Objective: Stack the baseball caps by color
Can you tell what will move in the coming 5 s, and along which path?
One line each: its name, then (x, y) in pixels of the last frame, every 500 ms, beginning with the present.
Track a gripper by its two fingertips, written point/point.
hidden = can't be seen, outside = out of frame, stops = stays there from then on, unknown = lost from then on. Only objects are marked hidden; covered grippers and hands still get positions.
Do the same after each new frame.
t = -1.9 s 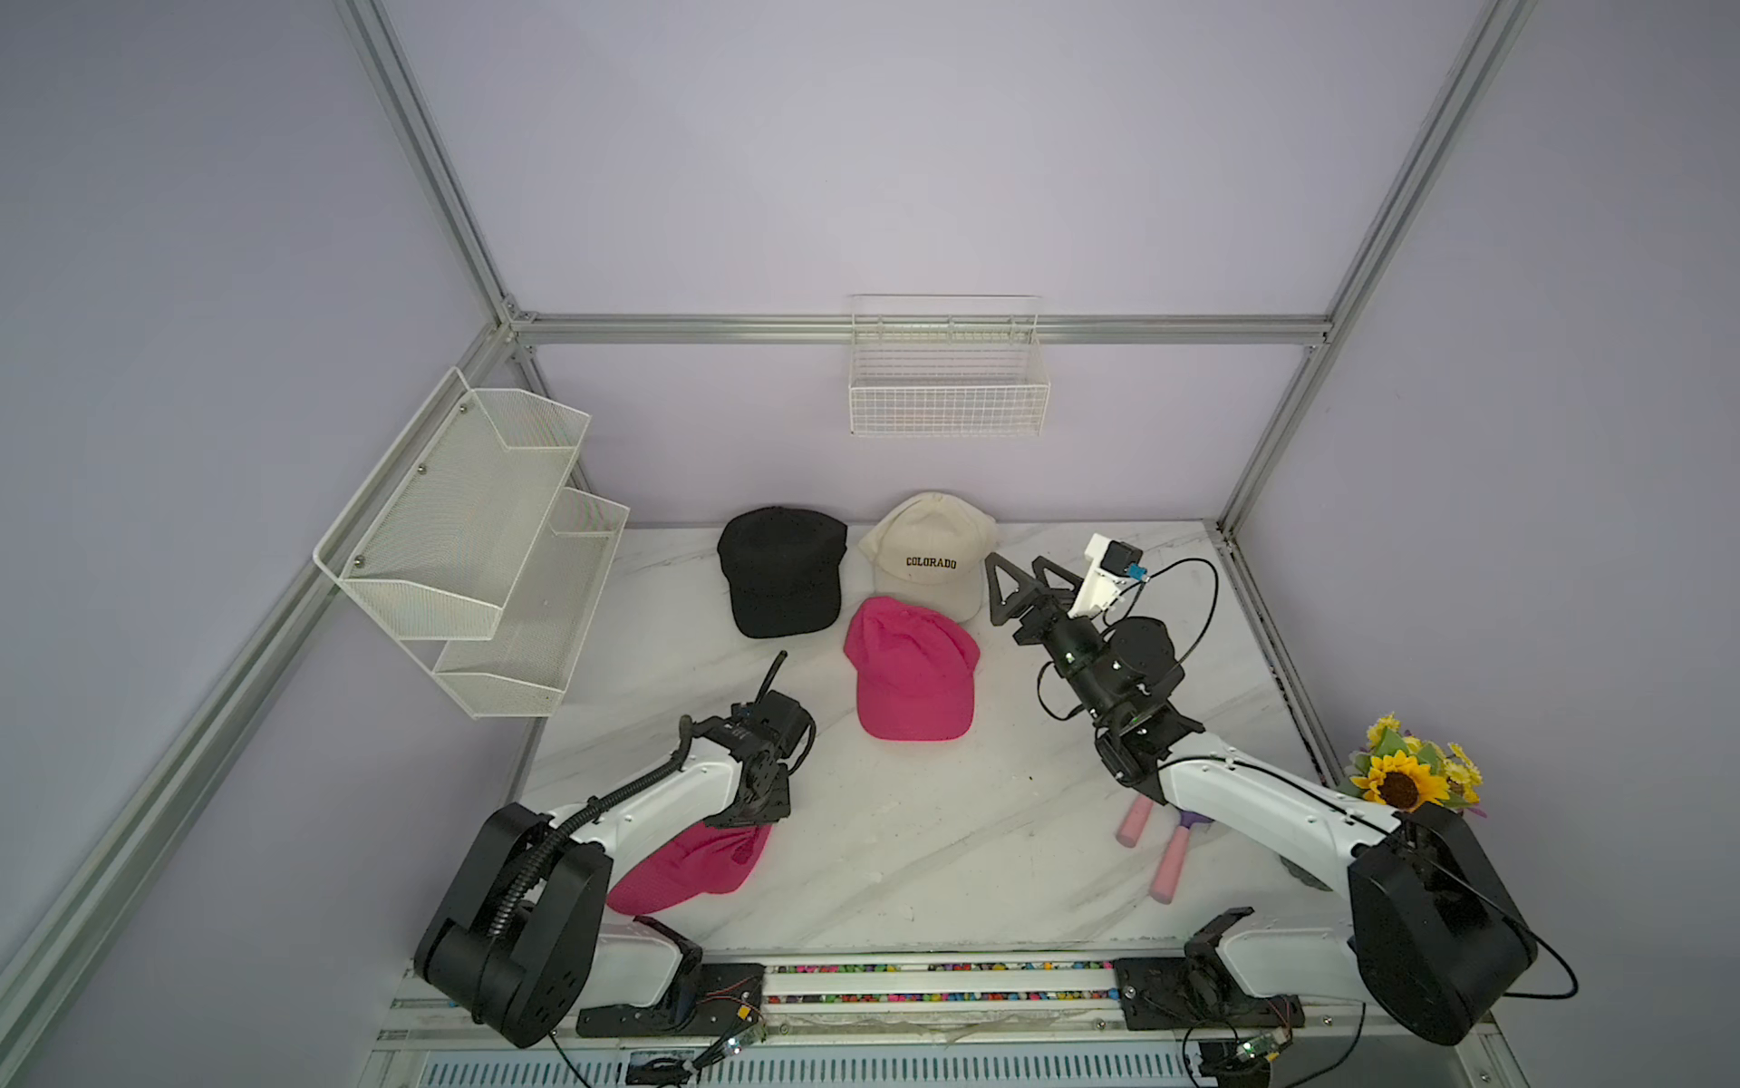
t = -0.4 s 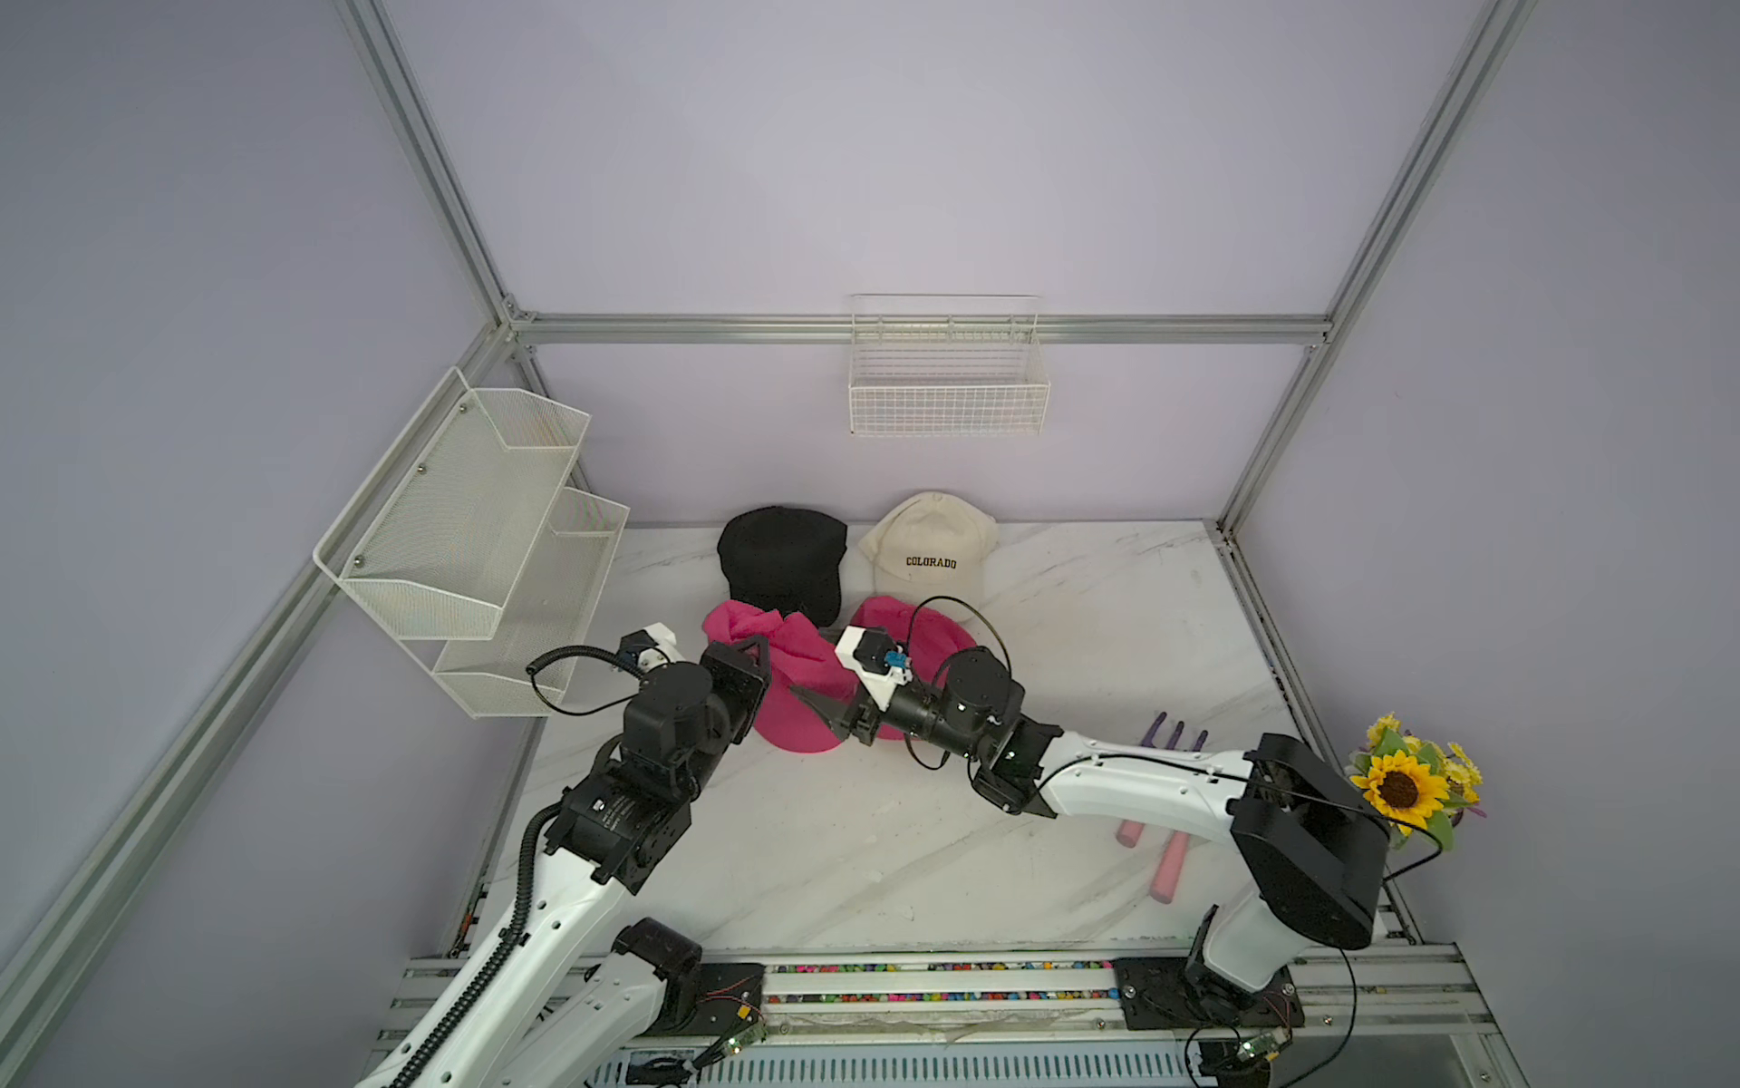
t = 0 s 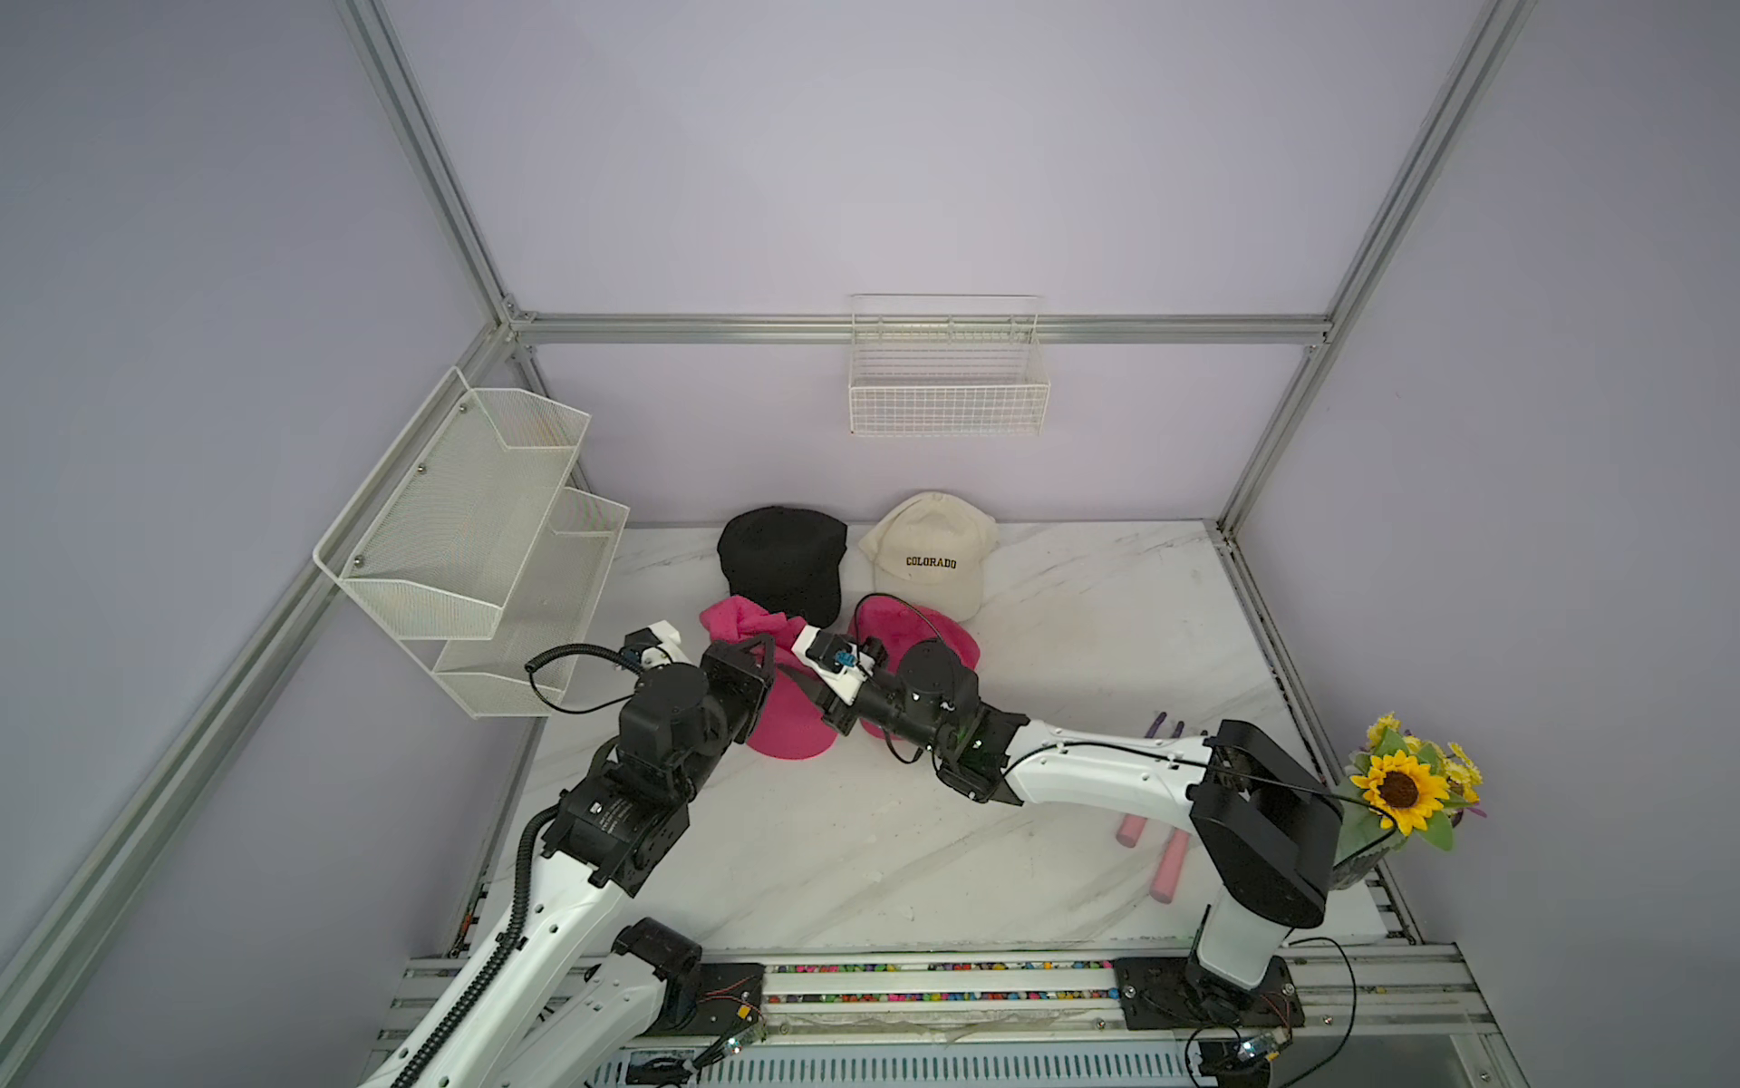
pink baseball cap: (772, 675) (775, 675) (829, 642) (871, 657) (913, 672) (906, 662) (900, 636) (919, 631) (935, 657) (956, 665) (961, 663)
robot's left gripper: (767, 643)/(769, 639) (765, 647)/(766, 643) (727, 670)/(768, 633) (810, 682)/(846, 660) (878, 662)/(879, 642) (874, 672)/(868, 657) (875, 668)/(875, 667) (894, 654)/(895, 654) (905, 672)/(906, 673) stops
robot's right gripper: (778, 667)/(796, 639) (782, 666)/(784, 662) (858, 613)/(861, 611) (944, 591)/(945, 589) (942, 639)/(942, 635) (953, 623)/(953, 620) (973, 615)/(976, 601) (1010, 647)/(1020, 612) (1022, 624)/(1044, 624) (1005, 669)/(1009, 650) (1024, 670)/(1023, 658)

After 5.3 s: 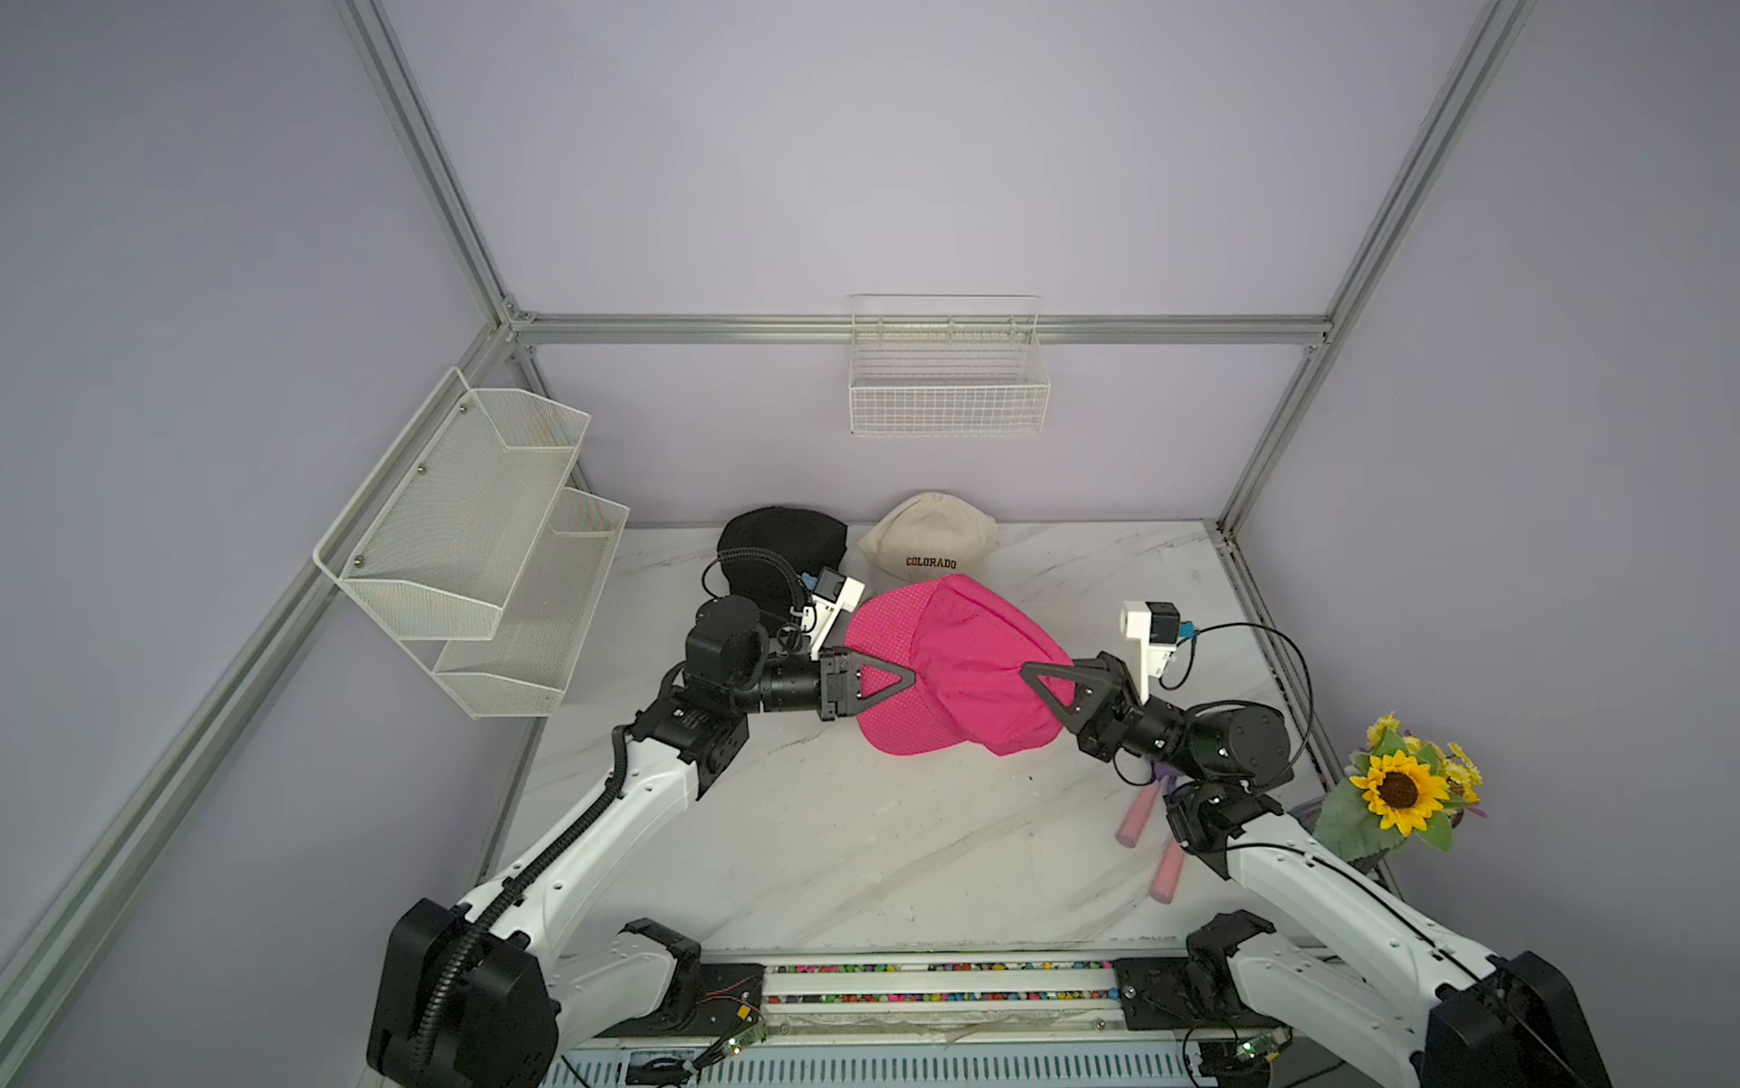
pink baseball cap: (960, 661) (949, 661) (935, 647) (935, 617) (957, 563) (938, 612) (918, 636) stops
robot's left gripper: (910, 675)/(911, 675) (897, 680)/(898, 680) (890, 669)/(892, 669) (881, 654)/(895, 653) (769, 656)/(825, 635) (737, 674)/(797, 648) (743, 663)/(799, 632) (756, 654)/(812, 625) (798, 661)/(849, 645) (830, 670)/(873, 657) (842, 651)/(882, 644)
robot's right gripper: (1026, 666)/(1025, 664) (1021, 655)/(1021, 653) (1004, 623)/(1004, 621) (995, 588)/(996, 586) (967, 529)/(969, 527) (937, 578)/(938, 574) (906, 614)/(905, 610) (903, 614)/(898, 579) (924, 542)/(976, 496) (963, 639)/(1007, 634) (953, 654)/(989, 657)

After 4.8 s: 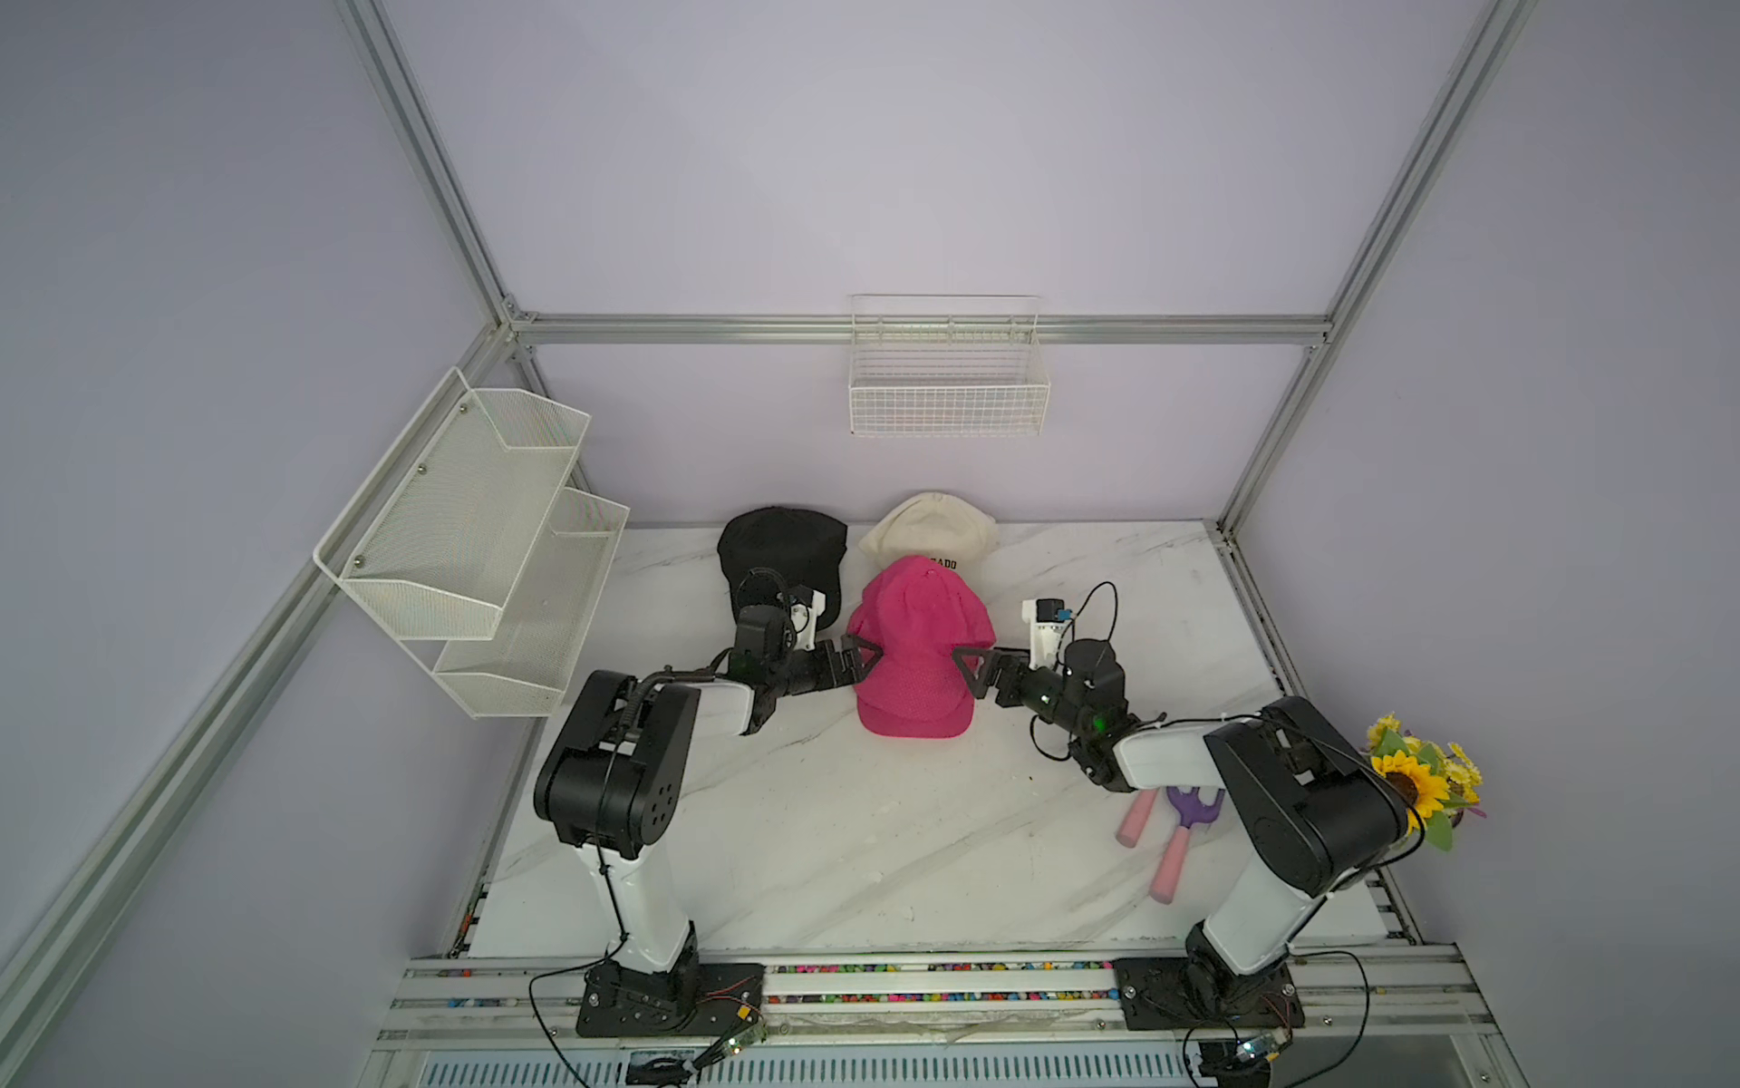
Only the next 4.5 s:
robot's left gripper: (839, 661)/(881, 652) (848, 656)/(886, 648) (855, 660)/(889, 648) (864, 674)/(901, 663) (839, 690)/(885, 678) (842, 694)/(888, 682) (764, 666)/(826, 652) (666, 669)/(736, 668) (675, 672)/(742, 675) (658, 672)/(726, 666)
robot's right gripper: (955, 652)/(994, 652) (947, 658)/(978, 662) (935, 647)/(964, 645) (934, 644)/(965, 644) (913, 648)/(955, 648) (906, 662)/(955, 663) (976, 622)/(1030, 628) (1136, 564)/(1203, 583) (1139, 582)/(1209, 588) (1154, 598)/(1225, 605)

